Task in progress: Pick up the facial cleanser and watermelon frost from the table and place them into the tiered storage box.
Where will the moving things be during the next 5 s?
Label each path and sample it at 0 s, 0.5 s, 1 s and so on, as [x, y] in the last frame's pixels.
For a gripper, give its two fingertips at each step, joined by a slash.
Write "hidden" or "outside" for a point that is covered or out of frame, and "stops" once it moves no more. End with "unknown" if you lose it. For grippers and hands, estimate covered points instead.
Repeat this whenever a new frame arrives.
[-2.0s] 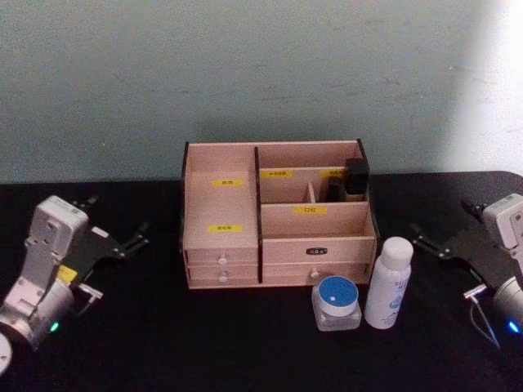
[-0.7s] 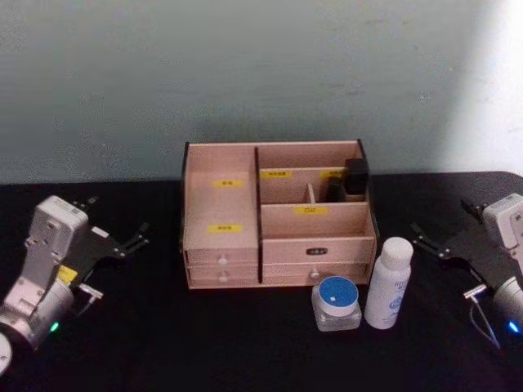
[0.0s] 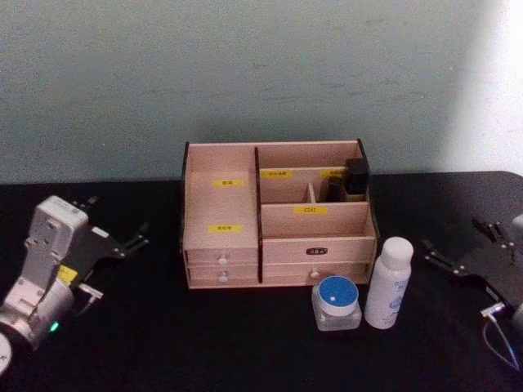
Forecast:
white cleanser bottle: [388, 283] [388, 283] [388, 283] [388, 283] [388, 283] [388, 283] [387, 284] [385, 285] [391, 272] [380, 231] [346, 177]
robot's right gripper: [427, 240]/[476, 217] [436, 274]/[483, 249] [407, 305]/[449, 275] [378, 304]/[419, 275] [368, 289]/[409, 262] [366, 285]/[407, 259] [369, 283]/[403, 261] [373, 279]/[398, 263] [381, 270]/[405, 254] [374, 223]/[399, 207] [336, 170]/[360, 155]

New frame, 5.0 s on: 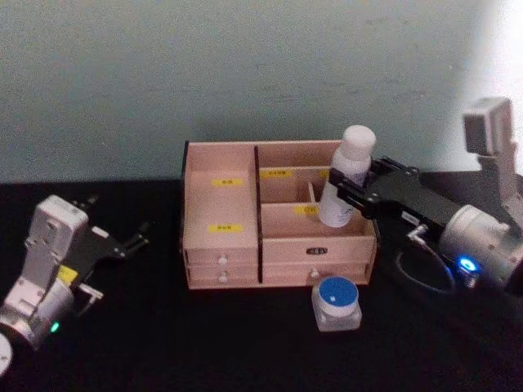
white cleanser bottle: [346, 177] [312, 154] [303, 152] [301, 162] [298, 171] [296, 181] stops
robot's right gripper: [336, 170]/[360, 155] [301, 147]/[325, 133] [293, 144]/[316, 132] [287, 151]/[310, 139] [283, 170]/[305, 158] [284, 176]/[306, 163] [280, 178]/[310, 162] [278, 180]/[315, 160] [295, 191]/[333, 167] [325, 240]/[362, 210] [337, 290]/[371, 256]

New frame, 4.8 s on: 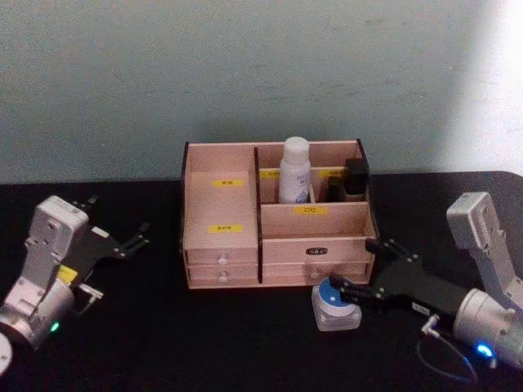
clear jar with blue lid: [336, 304] [336, 304] [336, 304] [336, 304] [336, 304] [336, 303] [336, 302] [333, 299] [314, 269] [281, 235] [248, 201]
robot's right gripper: [334, 275]/[369, 242] [338, 311]/[371, 275] [331, 314]/[364, 279] [322, 308]/[354, 273] [321, 309]/[353, 274] [323, 307]/[351, 275] [325, 303]/[348, 278] [324, 299]/[346, 272] [304, 269]/[327, 240] [269, 227]/[292, 199] [235, 196]/[259, 171]

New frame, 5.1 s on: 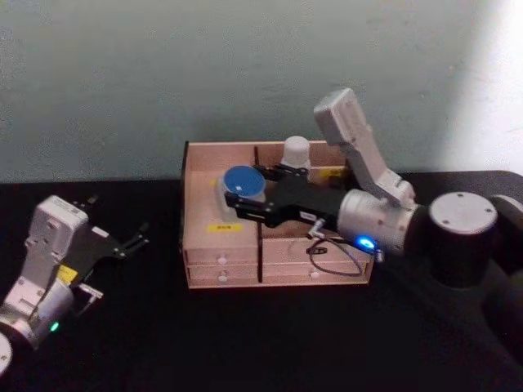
clear jar with blue lid: [241, 194] [230, 189] [230, 197] [231, 199] stops
robot's right gripper: [229, 192]/[254, 167] [217, 184]/[243, 163] [217, 192]/[243, 172] [219, 194]/[244, 174] [219, 194]/[244, 175] [214, 198]/[249, 171] [215, 191]/[250, 165] [245, 142]/[285, 119] [341, 125]/[386, 110] [402, 153]/[451, 145] [397, 181]/[445, 174]

